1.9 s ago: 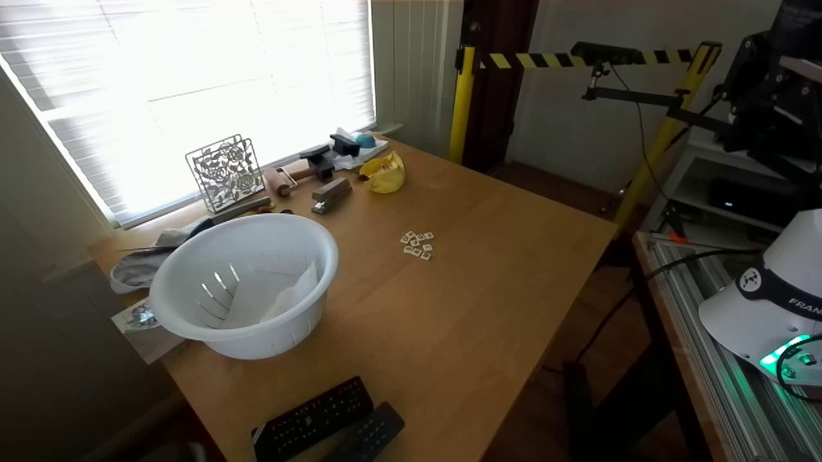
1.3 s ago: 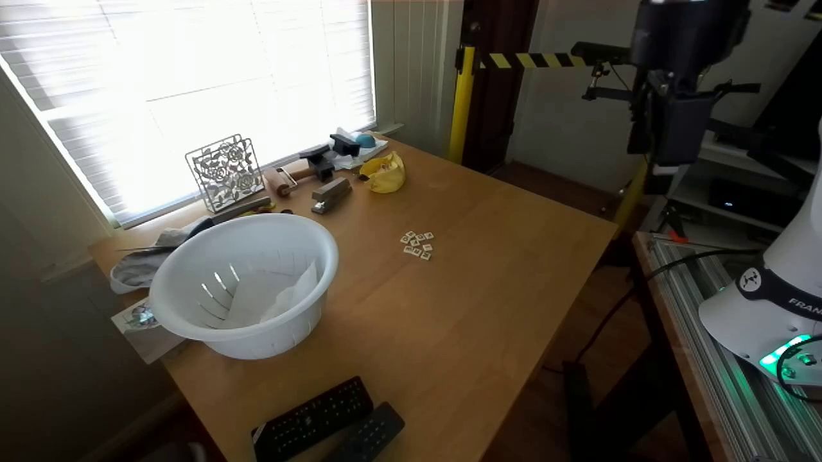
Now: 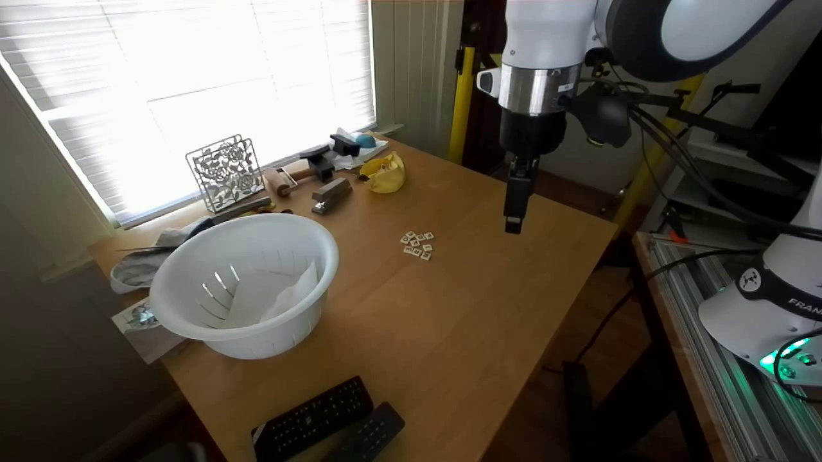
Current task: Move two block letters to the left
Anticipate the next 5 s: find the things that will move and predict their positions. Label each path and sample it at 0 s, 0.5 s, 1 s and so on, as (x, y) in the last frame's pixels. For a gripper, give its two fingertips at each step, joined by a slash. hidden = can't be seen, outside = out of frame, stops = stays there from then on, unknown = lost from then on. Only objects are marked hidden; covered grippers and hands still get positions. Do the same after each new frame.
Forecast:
gripper: (519, 196)/(511, 227) (512, 199)/(500, 228) (476, 210)/(460, 236) (454, 227)/(441, 248) (437, 244)/(432, 252) (426, 250)/(426, 250) (425, 255)/(425, 255) (426, 258)/(426, 258) (424, 261)/(424, 261) stops

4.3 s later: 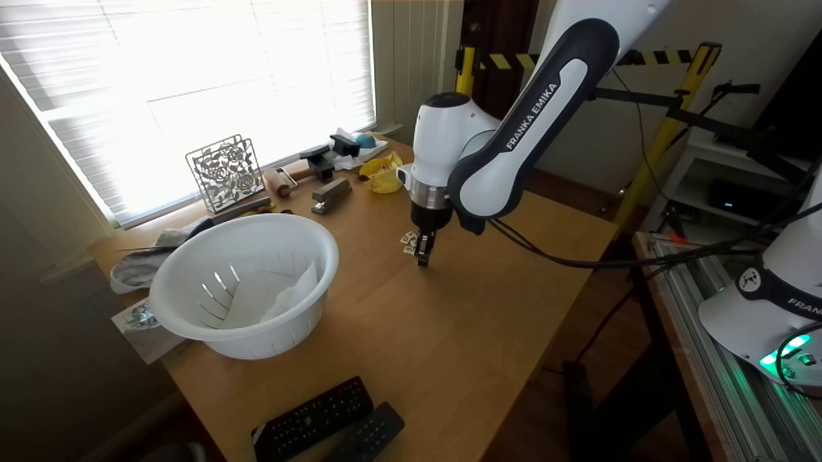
gripper: (423, 264)/(423, 264) (421, 263)/(421, 264) (416, 250)/(416, 250) (420, 244)/(420, 244) (420, 246)/(420, 246) (419, 246)/(419, 246) (420, 248)/(420, 248) (418, 250)/(418, 250) (417, 250)/(417, 250) (417, 250)/(417, 250) (425, 249)/(425, 249)

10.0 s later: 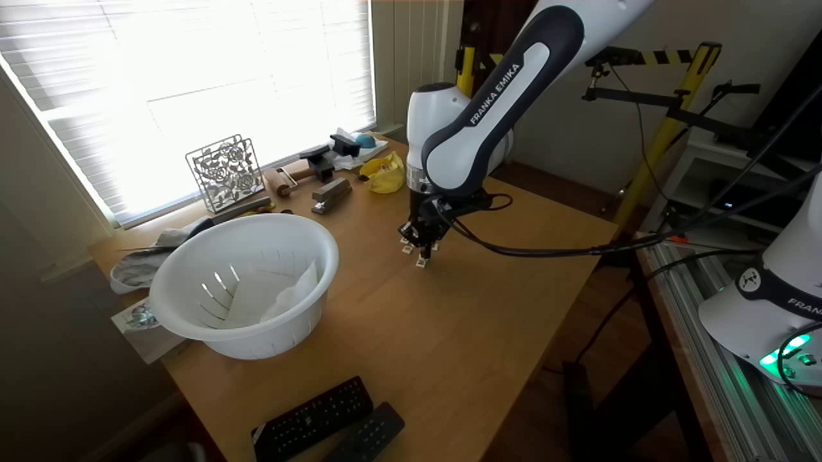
gripper: (426, 256)/(426, 256) (433, 254)/(420, 259) (444, 251)/(414, 261) (446, 249)/(414, 259) (448, 246)/(415, 257) (449, 247)/(416, 258) (449, 247)/(416, 259) (449, 246)/(417, 258) stops

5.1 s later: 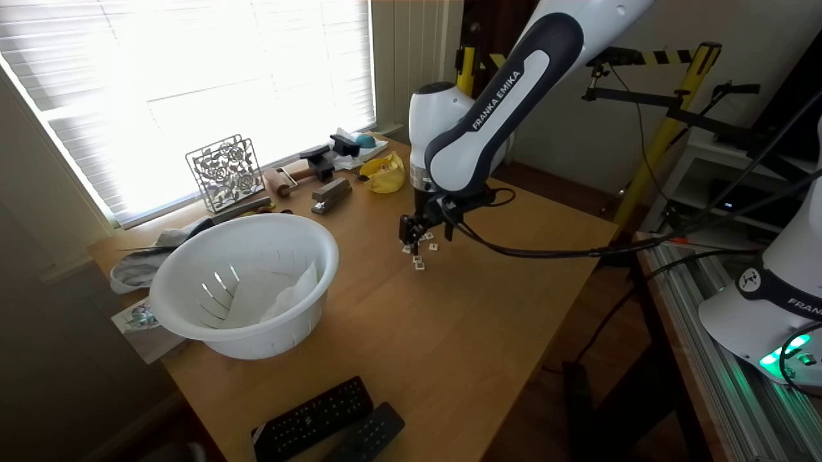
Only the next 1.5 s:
gripper: (447, 239)/(416, 252) (443, 235)/(416, 252) (434, 231)/(413, 252) (429, 222)/(413, 246)

